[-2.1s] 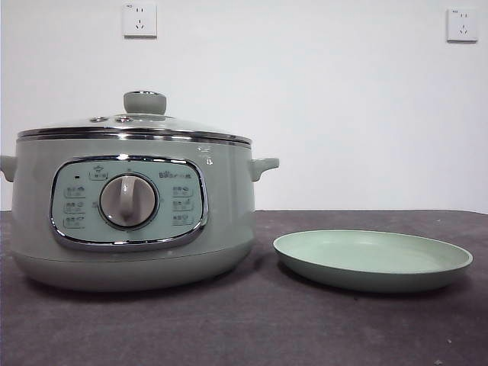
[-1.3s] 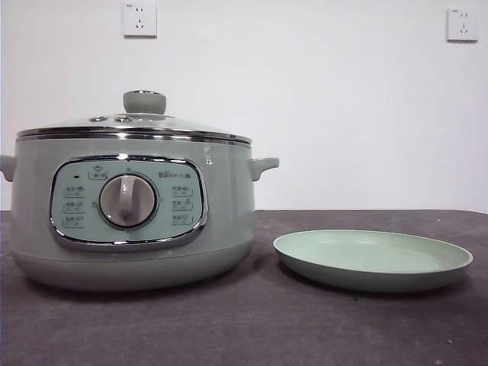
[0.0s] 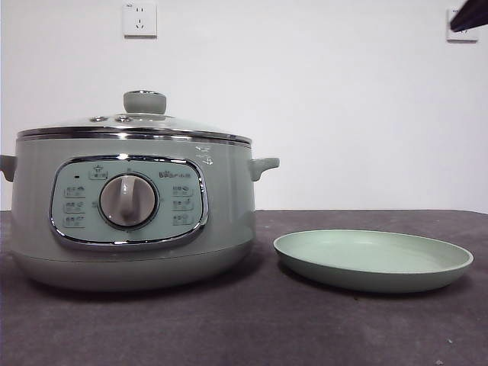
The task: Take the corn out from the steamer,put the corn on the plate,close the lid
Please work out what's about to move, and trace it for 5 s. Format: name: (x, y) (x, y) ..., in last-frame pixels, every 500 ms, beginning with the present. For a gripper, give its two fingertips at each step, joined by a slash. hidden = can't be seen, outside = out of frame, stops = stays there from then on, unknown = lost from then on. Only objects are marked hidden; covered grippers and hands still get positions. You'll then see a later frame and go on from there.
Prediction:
left gripper: outside (18, 29)/(25, 20) (43, 52)/(74, 19) (84, 76)/(126, 49) (124, 113)/(172, 102) (130, 113)/(167, 108) (124, 102)/(162, 97) outside outside outside outside
right gripper: (450, 25)/(454, 31) (427, 42)/(437, 52) (415, 32)/(451, 65) (413, 30)/(454, 68) (413, 30)/(454, 68) (412, 30)/(454, 68) (403, 25)/(444, 63) (316, 19)/(356, 62) (193, 51)/(240, 80) (124, 133)/(176, 144) (129, 180)/(165, 180)

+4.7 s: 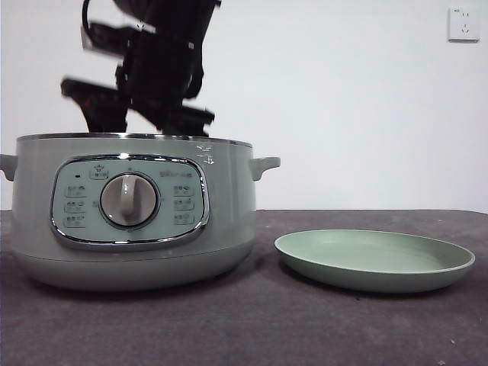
glass lid with knob: hidden hidden hidden (44, 5) (48, 16) (65, 27) (99, 54) (122, 95) (129, 117) (131, 120) (131, 121)
yellow corn cob: hidden hidden hidden (388, 188) (378, 246) (382, 249) stops
left gripper: outside outside outside outside outside outside (89, 28)/(126, 25) (117, 76)/(156, 74) (126, 105)/(165, 102) (127, 110)/(165, 107) (126, 112)/(165, 108)
right gripper: (114, 174)/(166, 178) (140, 184)/(167, 181) (271, 185)/(297, 175) (370, 203)/(396, 186) (359, 260)/(392, 244) (356, 227)/(395, 215) (363, 133)/(403, 133) (386, 75)/(428, 78) (402, 67)/(444, 71) (406, 69)/(449, 73) (408, 71)/(451, 74)

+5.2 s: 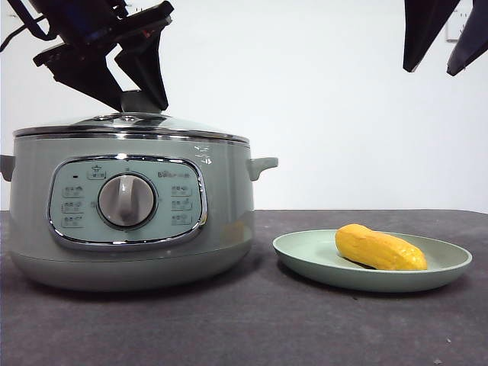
left gripper: (126, 114)/(165, 109) (122, 113)/(170, 105) (78, 33)/(120, 23) outside (33, 76)/(38, 69) (30, 85)/(35, 78) outside outside outside outside outside
right gripper: (409, 71)/(451, 75) (412, 73)/(454, 76) (413, 52)/(439, 55) (437, 33)/(442, 38) (455, 58)/(460, 65) stops

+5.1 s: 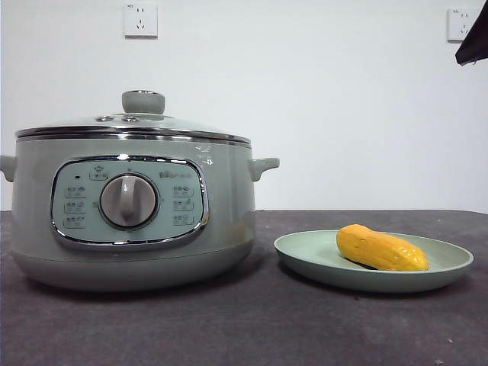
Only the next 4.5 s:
right gripper: (456, 58)/(461, 65) (471, 47)/(476, 54) outside outside outside outside outside outside outside outside

